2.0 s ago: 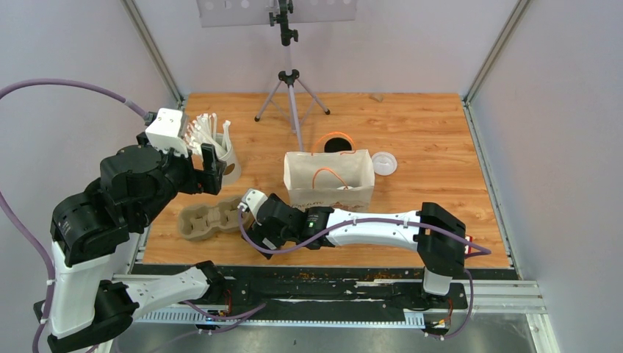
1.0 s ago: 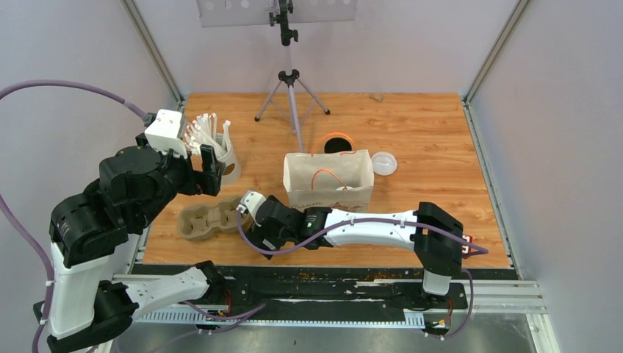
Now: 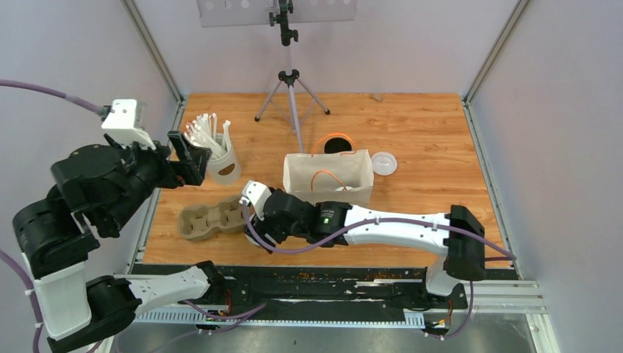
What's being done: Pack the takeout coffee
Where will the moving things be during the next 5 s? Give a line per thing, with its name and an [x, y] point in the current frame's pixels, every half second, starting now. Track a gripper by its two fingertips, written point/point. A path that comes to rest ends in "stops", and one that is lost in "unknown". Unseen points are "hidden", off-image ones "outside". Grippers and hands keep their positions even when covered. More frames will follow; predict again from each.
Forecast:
paper bag with orange handles: [329, 190] [329, 190] [329, 190] [328, 191] [327, 194] [326, 198] [325, 203] [326, 204] [329, 201] [328, 202] [332, 215]
coffee cup with white lid: [260, 232] [273, 173] [317, 141] [328, 160] [322, 182] [318, 191] [315, 196] [315, 200] [316, 191] hidden hidden
robot's left gripper: [174, 147]/[211, 148] [184, 147]/[219, 147] [244, 163]/[273, 168] [268, 164]/[291, 167] [280, 169]/[294, 174] [276, 176]/[289, 179] [295, 181]/[295, 181] [297, 186]/[297, 186] [299, 189]/[299, 189] [292, 189]/[296, 192] [277, 206]/[289, 214]
robot's right gripper: [256, 238]/[270, 215] [268, 181]/[288, 156] [321, 149]/[346, 125] [326, 177]/[343, 149] [322, 196]/[334, 167] [316, 207]/[326, 178] [317, 213]/[325, 184] [317, 214]/[323, 185] [322, 201]/[328, 171] [323, 213]/[325, 184] [313, 231]/[313, 202]

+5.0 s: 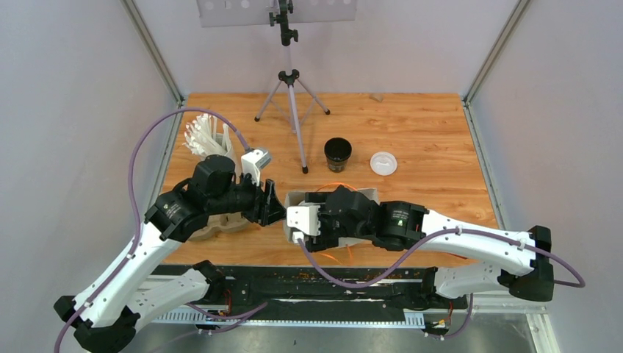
paper bag with orange handles: [332, 216] [325, 219] [326, 223] [325, 228] [317, 228] [318, 228] [320, 228] [323, 227] stops
robot's left gripper: [277, 207]/[289, 214] [282, 215]/[285, 217] [281, 214]/[284, 217] [273, 223]/[285, 233] [271, 222]/[280, 228] [277, 228]/[277, 228] [280, 231]/[280, 231] stops
robot's right gripper: [312, 232]/[312, 203] [299, 227]/[302, 200] [306, 231]/[308, 204] [304, 236]/[306, 210] [297, 234]/[299, 208] [308, 238]/[309, 213] [308, 236]/[308, 211] [307, 234]/[307, 209] stops

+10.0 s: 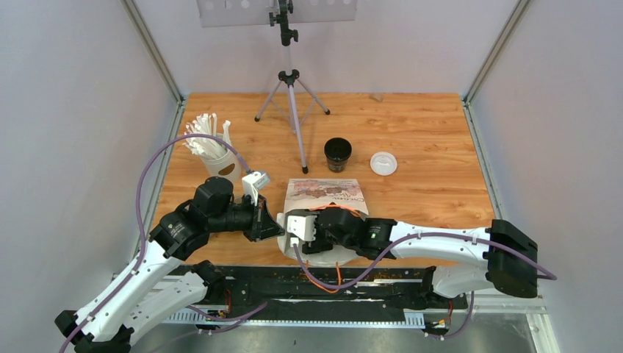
paper bag with orange handles: [324, 221] [324, 220] [324, 219] [322, 219] [318, 215] [315, 212] [314, 208] [313, 207] [315, 207] [318, 207] [321, 205]
robot's right gripper: [313, 234]/[315, 208] [311, 230]/[312, 219] [304, 227]/[305, 217] [301, 218]/[303, 209] [302, 211]/[304, 204] [300, 208]/[302, 200] [298, 206]/[300, 199] [297, 206]/[300, 199] [299, 208]/[302, 198] [305, 213]/[307, 203] [305, 209]/[308, 199]

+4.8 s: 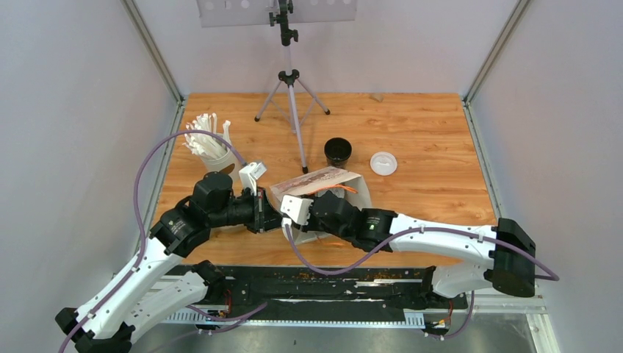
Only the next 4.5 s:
paper bag with orange handles: [321, 206] [319, 202] [310, 197] [302, 192] [298, 188] stops
robot's left gripper: [288, 222]/[288, 222] [289, 220]/[289, 220] [287, 209]/[287, 209] [283, 204]/[283, 204] [278, 203]/[278, 203] [271, 201]/[274, 200] [248, 187]/[268, 183] [216, 149]/[249, 147] [219, 126]/[237, 124] [216, 139]/[223, 137]
robot's right gripper: [306, 213]/[309, 202] [305, 200]/[310, 189] [307, 180]/[314, 169] [310, 162]/[320, 151] [313, 160]/[325, 146] [315, 161]/[328, 147] [316, 170]/[335, 152] [344, 177]/[374, 152] [371, 181]/[404, 158] [366, 182]/[398, 158]

